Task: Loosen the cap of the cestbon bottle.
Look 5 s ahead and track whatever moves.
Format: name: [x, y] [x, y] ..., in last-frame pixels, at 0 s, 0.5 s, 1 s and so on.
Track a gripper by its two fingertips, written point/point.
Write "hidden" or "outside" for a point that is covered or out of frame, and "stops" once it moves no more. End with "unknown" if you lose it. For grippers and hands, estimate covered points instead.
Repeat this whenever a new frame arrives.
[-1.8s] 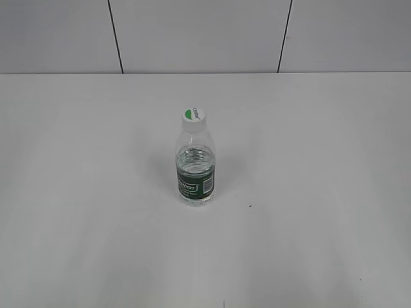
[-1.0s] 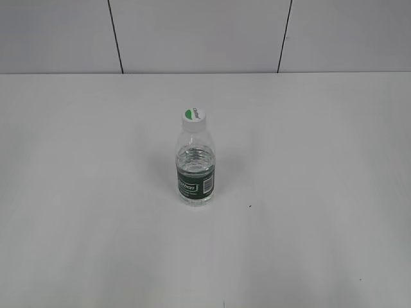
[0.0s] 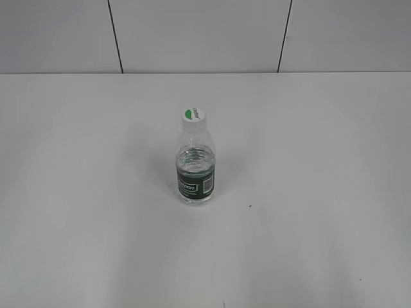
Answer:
robot's left gripper: outside outside outside [27, 44]/[42, 48] [99, 113]/[105, 120] [115, 154]/[118, 165] [122, 147]/[126, 166] [157, 157]/[162, 183] [188, 164]/[192, 190] [213, 167]/[217, 192] [215, 169]/[217, 186]

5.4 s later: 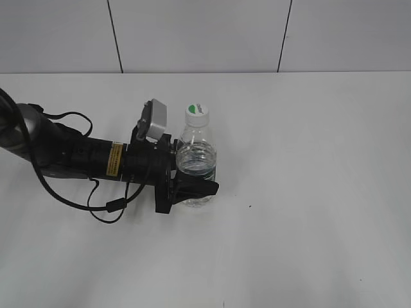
clear water bottle with green label: [196, 164] [197, 166] [197, 166] [197, 166] [197, 166] [197, 166] [197, 166] [197, 166] [202, 169] [210, 175] [217, 179]
white and green bottle cap: [197, 114] [196, 115] [196, 115] [196, 115] [196, 115] [196, 115] [196, 115] [196, 115] [202, 119] [212, 125] [219, 130]
robot's left gripper: [215, 169]/[217, 186] [215, 171]/[217, 188] [216, 171]/[218, 188] [216, 171]/[218, 188] [216, 171]/[218, 188] [216, 171]/[218, 188] [216, 171]/[218, 188] [216, 171]/[218, 188] [217, 172]/[218, 189] [233, 185]/[234, 205] [234, 186]/[235, 206]
robot's right gripper: outside outside outside outside outside outside outside [409, 49]/outside [353, 52]/[383, 57] [267, 90]/[297, 94] [221, 116]/[251, 121]

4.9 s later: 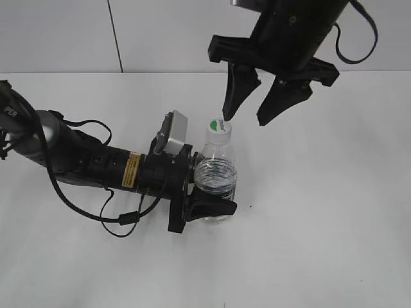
robot's right gripper: [227, 115]/[256, 119] [205, 106]/[234, 111] [201, 122]/[230, 125] [208, 128]/[233, 130] [209, 128]/[230, 129] [211, 132]/[228, 127] [215, 136]/[223, 123] [219, 136]/[218, 119] [220, 133]/[213, 116] [221, 135]/[214, 116] [219, 142]/[209, 114]

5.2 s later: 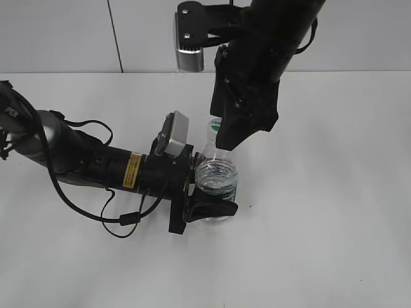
robot's right gripper: [223, 143]/[215, 115] [201, 89]/[225, 75] [214, 101]/[250, 105] [205, 112]/[241, 119] [204, 120]/[237, 125] [206, 123]/[236, 127] [200, 130]/[230, 133] [210, 127]/[232, 129] [213, 131]/[230, 124] [219, 134]/[224, 120] [222, 135]/[222, 119]

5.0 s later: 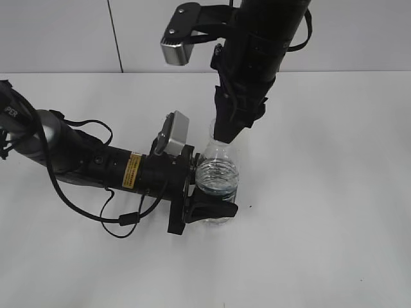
robot's right gripper: [222, 135]/[222, 119] [221, 136]/[221, 120] [216, 137]/[216, 117] [215, 131]/[220, 103] [203, 109]/[239, 105] [206, 102]/[248, 110] [203, 116]/[244, 123] [202, 121]/[242, 129] [206, 126]/[235, 131] [209, 128]/[231, 129] [213, 132]/[226, 122]

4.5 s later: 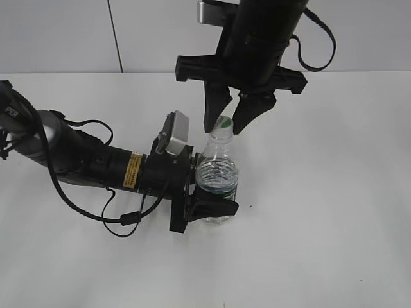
white and green bottle cap: [221, 127] [220, 128] [221, 127] [222, 125] [252, 98] [288, 80] [341, 84] [345, 128] [344, 148] [341, 154] [340, 156]
robot's right gripper: [209, 128]/[231, 129] [213, 132]/[225, 122] [218, 134]/[221, 119] [219, 131]/[221, 115] [225, 109]/[230, 94] [289, 76]/[304, 65] [342, 79]/[360, 77] [333, 135]/[349, 135] [336, 149]/[352, 150] [333, 156]/[348, 157] [330, 157]/[349, 157]

